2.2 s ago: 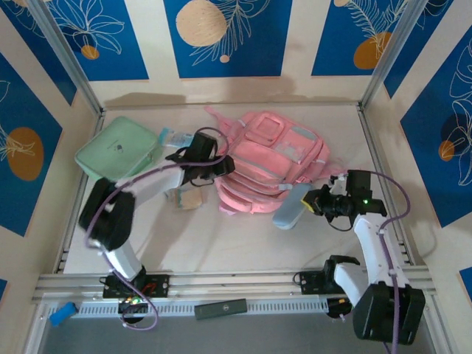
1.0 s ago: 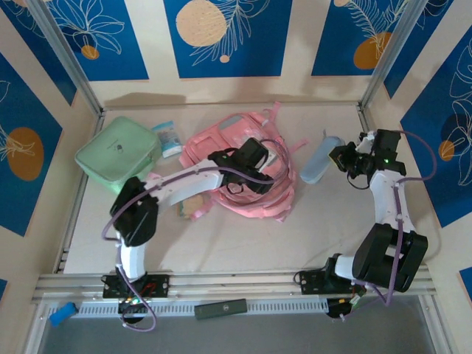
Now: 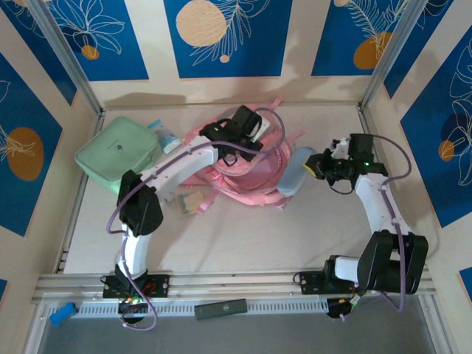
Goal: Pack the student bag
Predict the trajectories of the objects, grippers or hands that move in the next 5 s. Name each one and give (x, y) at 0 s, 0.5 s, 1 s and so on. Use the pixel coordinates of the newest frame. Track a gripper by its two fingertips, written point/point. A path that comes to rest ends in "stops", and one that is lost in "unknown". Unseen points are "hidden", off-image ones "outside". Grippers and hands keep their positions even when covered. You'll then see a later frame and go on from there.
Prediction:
pink backpack: (240, 155) (246, 154) (250, 153) (252, 153) (252, 153) (256, 155) (265, 160) (273, 165) (279, 167) (277, 167) (268, 166)
clear snack bag: (192, 203) (200, 208) (204, 211) stops
robot's left gripper: (252, 146)/(252, 146) (259, 134)/(259, 134) (263, 132)/(264, 133) (237, 163)/(249, 161) (220, 170)/(226, 163) (219, 170)/(226, 164) (218, 170)/(225, 164) (235, 146)/(242, 142) (239, 167)/(246, 161) (248, 169)/(249, 168) (223, 157)/(224, 156)
robot's right gripper: (306, 165)/(306, 166) (263, 146)/(264, 149) (276, 155)/(280, 161) (282, 173)/(289, 177) (239, 180)/(250, 181) (239, 183)/(246, 184) (247, 186)/(248, 186) (251, 180)/(252, 180) (246, 182)/(247, 182) (248, 184)/(248, 184) (266, 192)/(266, 192)

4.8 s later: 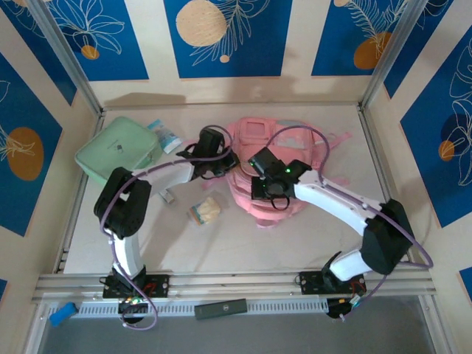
pink backpack: (274, 166) (260, 165) (261, 165) (261, 165) (260, 163) (259, 160) (257, 156) (267, 161) stops
clear snack bag: (204, 211) (204, 211) (204, 211) (204, 211) (202, 211) (197, 211) (192, 211) stops
robot's left gripper: (236, 162)/(237, 162) (213, 161)/(222, 153) (237, 189)/(243, 181) (233, 193)/(239, 184) (231, 183)/(232, 182) (223, 168)/(223, 168) (214, 153)/(214, 153) (221, 174)/(229, 166) (230, 170)/(230, 169) (219, 170)/(224, 167) (241, 176)/(245, 175)
robot's right gripper: (261, 192)/(262, 192) (256, 193)/(256, 193) (254, 195)/(255, 195) (255, 194)/(255, 194) (259, 196)/(259, 196) (290, 183)/(290, 183) (263, 184)/(263, 184) (251, 187)/(251, 187) (264, 192)/(264, 192) (271, 193)/(281, 195) (270, 168)/(278, 174)

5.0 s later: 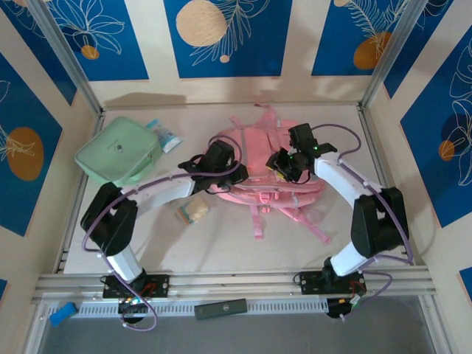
pink backpack: (267, 163) (261, 164) (256, 166) (255, 167) (255, 166) (255, 166) (257, 166) (260, 166) stops
robot's left gripper: (241, 176)/(245, 174) (236, 183)/(244, 179) (245, 180)/(258, 178) (237, 182)/(252, 182) (221, 180)/(237, 179) (225, 177)/(238, 180) (224, 169)/(236, 177) (229, 177)/(238, 183) (230, 178)/(238, 184) (232, 175)/(232, 175) (239, 181)/(239, 181)
robot's right gripper: (270, 168)/(278, 174) (266, 167)/(266, 167) (260, 167)/(260, 167) (259, 166)/(260, 166) (259, 165)/(259, 165) (260, 165)/(260, 165) (260, 164)/(260, 164) (261, 164)/(261, 165) (261, 163)/(261, 163) (262, 161)/(262, 161) (266, 154)/(266, 154)

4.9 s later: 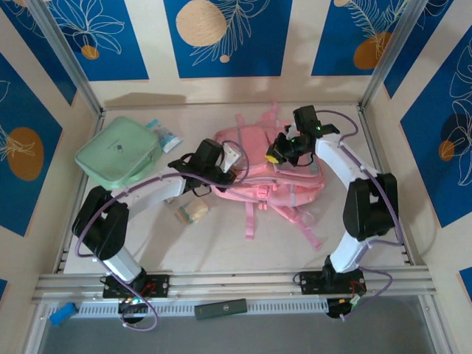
pink backpack: (267, 164) (243, 165) (244, 165) (253, 164) (262, 164) (267, 164) stops
robot's left gripper: (234, 178)/(234, 178) (264, 186)/(264, 186) (263, 186)/(264, 186) (245, 183)/(245, 183) (248, 180)/(248, 180) (249, 183)/(249, 183) (235, 179)/(243, 183) (169, 189)/(186, 185) (135, 200)/(152, 187) (126, 206)/(142, 189) (125, 205)/(141, 188)
robot's right gripper: (268, 157)/(268, 157) (266, 145)/(277, 153) (260, 168)/(263, 171) (285, 162)/(285, 162) (270, 168)/(282, 179) (291, 168)/(291, 169) (287, 160)/(293, 165) (223, 180)/(239, 180) (165, 207)/(180, 196) (170, 207)/(181, 197) (171, 202)/(177, 196)

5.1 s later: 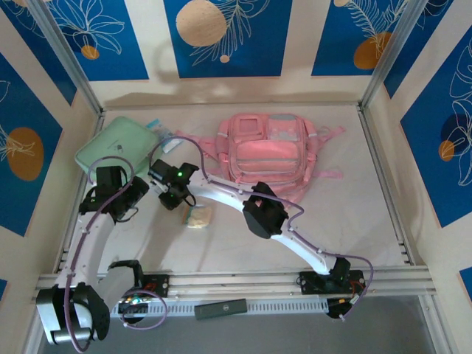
small grey-white box: (162, 190) (211, 160) (301, 159) (301, 170) (300, 172) (300, 173) (299, 174) (296, 175) (288, 169) hidden hidden
robot's left gripper: (125, 205)/(141, 188) (138, 179)/(155, 169) (232, 166)/(246, 181) (251, 159)/(261, 180) (258, 153)/(264, 170) (260, 160)/(264, 174) (262, 159)/(264, 171) (264, 157)/(265, 158) (273, 156)/(274, 156) stops
robot's right gripper: (171, 203)/(177, 197) (215, 179)/(223, 177) (295, 174)/(303, 177) (298, 181)/(305, 185) (297, 183)/(305, 186) (297, 184)/(305, 188) (297, 184)/(304, 188) (293, 186)/(301, 190) (285, 178)/(293, 182) (279, 160)/(289, 169) (275, 158)/(277, 160)

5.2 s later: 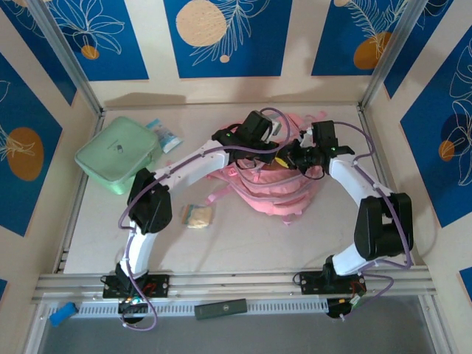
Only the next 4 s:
robot's left gripper: (274, 153)/(274, 153) (268, 161)/(278, 160) (235, 179)/(245, 172) (239, 174)/(245, 169) (238, 172)/(240, 170) (237, 160)/(238, 160) (233, 168)/(240, 162) (234, 169)/(240, 162) (244, 164)/(246, 162)
robot's right gripper: (276, 158)/(277, 159) (292, 169)/(296, 172) (270, 197)/(280, 198) (259, 185)/(268, 186) (264, 188)/(265, 188) (258, 184)/(258, 184) (248, 177)/(248, 177) stops

